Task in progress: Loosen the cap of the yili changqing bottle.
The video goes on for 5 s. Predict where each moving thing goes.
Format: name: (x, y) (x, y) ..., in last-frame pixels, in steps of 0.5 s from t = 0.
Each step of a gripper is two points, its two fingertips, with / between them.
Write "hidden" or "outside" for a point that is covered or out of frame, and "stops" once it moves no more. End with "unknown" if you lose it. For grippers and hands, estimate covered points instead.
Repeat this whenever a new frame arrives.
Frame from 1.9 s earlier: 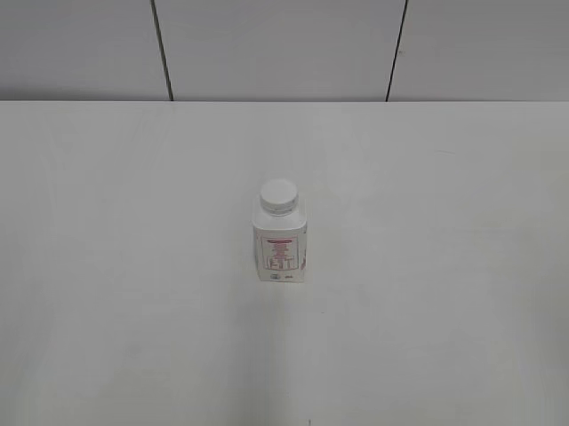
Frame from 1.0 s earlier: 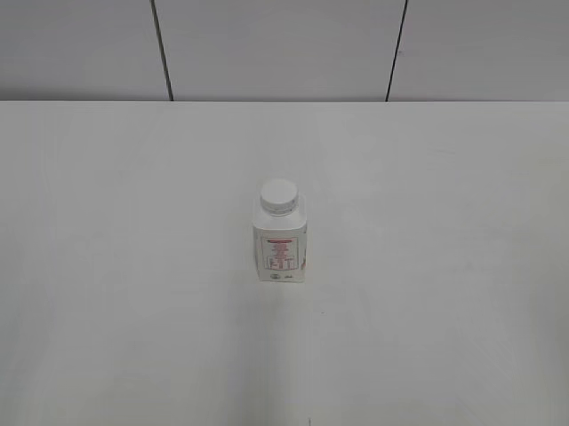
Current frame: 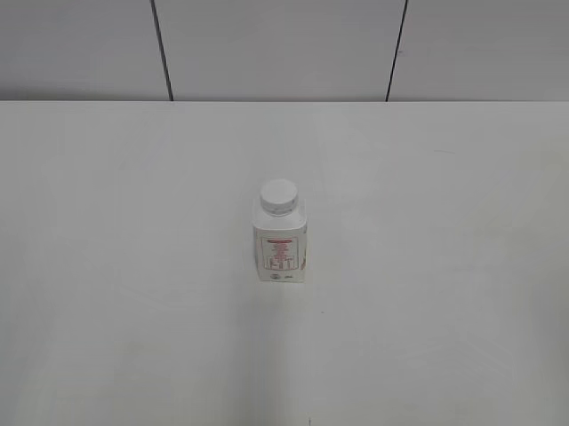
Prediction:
robot's left gripper: outside outside outside outside outside outside outside outside outside/(36, 156) (74, 197)/(103, 210) (120, 213)/(151, 238)

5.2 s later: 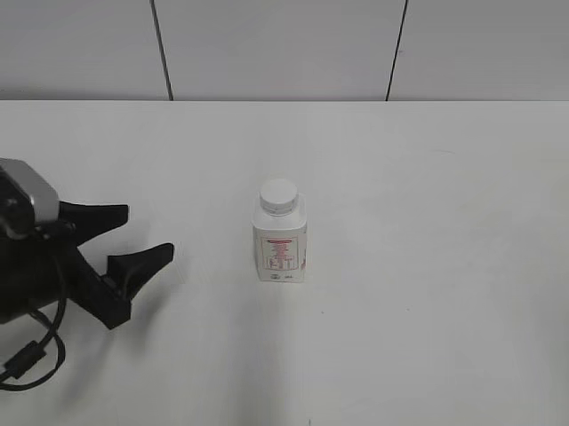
robot's left gripper: (142, 220)/(171, 249) (210, 220)/(225, 250) (232, 210)/(243, 242) (258, 228)/(270, 259) (280, 227)/(294, 258) (284, 231)/(294, 255) stops

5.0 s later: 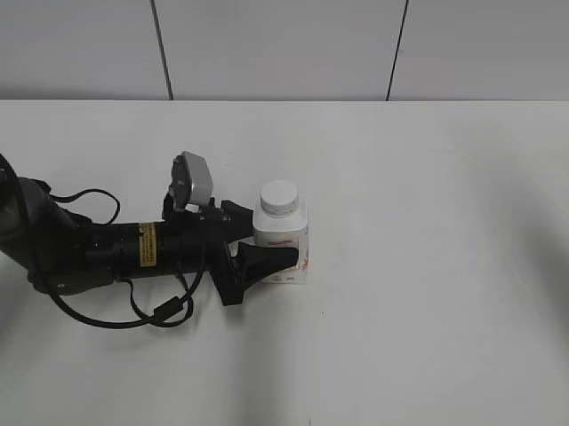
white bottle cap: (279, 195) (280, 196) (281, 197) (282, 200) (283, 203) stops
robot's left gripper: (285, 233)/(295, 257) (285, 233)/(295, 257) (286, 235)/(295, 260) (288, 240)/(296, 266) stops
robot's right gripper: outside outside (542, 140)/outside (490, 145)/(537, 146) (363, 158)/(407, 153) (286, 171)/(332, 171) (258, 191)/(304, 192) (258, 199)/(303, 198) (264, 206)/(302, 204) (266, 209)/(300, 202) (275, 216)/(290, 194)

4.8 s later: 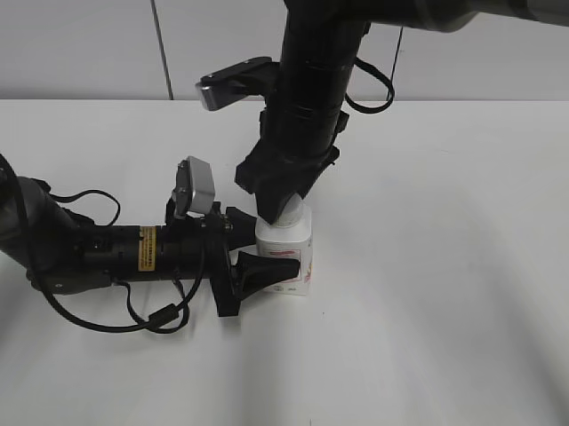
robot's right gripper: (272, 215)/(293, 196) (279, 217)/(287, 193) (277, 217)/(288, 183) (250, 178)/(293, 162) (251, 182)/(303, 180) (263, 192)/(313, 186) (262, 208)/(311, 201) (267, 208)/(303, 203) (270, 215)/(295, 198) (277, 220)/(284, 195) (281, 221)/(280, 194)

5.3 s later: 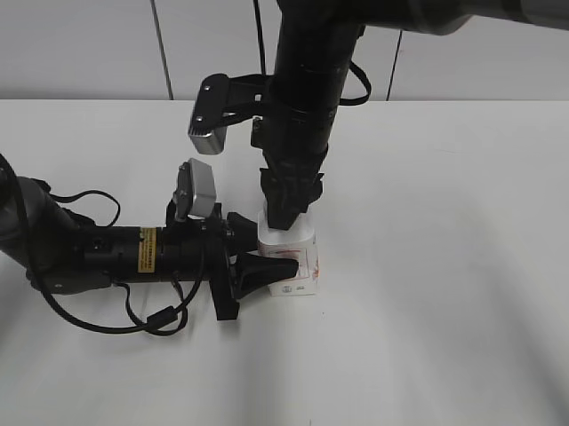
robot's right gripper: (280, 222)/(278, 195) (278, 222)/(278, 187) (255, 186)/(286, 163) (252, 175)/(299, 170) (262, 192)/(306, 184) (259, 199)/(304, 191) (264, 204)/(307, 195) (263, 211)/(307, 201) (267, 210)/(301, 203) (274, 220)/(287, 196) (289, 222)/(272, 196)

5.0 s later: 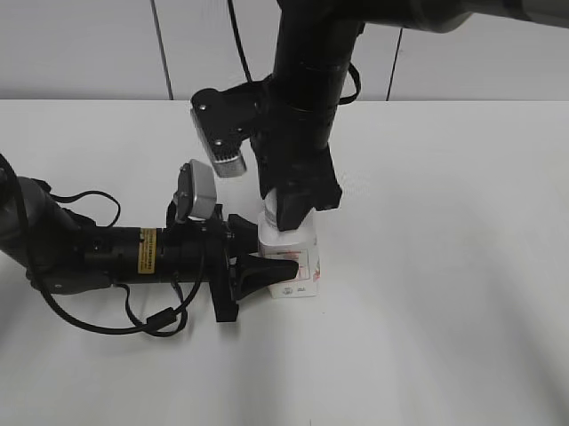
white bottle cap: (284, 204) (282, 199) (274, 172) (273, 150) (287, 136) (367, 118) (414, 166) (426, 239) (414, 244) (411, 253) (412, 253)
robot's left gripper: (290, 252)/(295, 273) (290, 252)/(295, 273) (291, 255)/(295, 276) (291, 256)/(295, 277) (291, 257)/(295, 277) (290, 255)/(293, 277) (288, 244)/(292, 266) (288, 243)/(292, 265) (288, 243)/(292, 265) (286, 244)/(292, 268) (270, 236)/(278, 274)
robot's right gripper: (288, 222)/(273, 196) (291, 220)/(268, 196) (271, 188)/(251, 161) (267, 162)/(268, 133) (252, 149)/(285, 140) (332, 107)/(366, 103) (430, 190)/(465, 185) (407, 242)/(436, 237) (394, 243)/(421, 238) (386, 245)/(427, 237) (387, 249)/(429, 242)

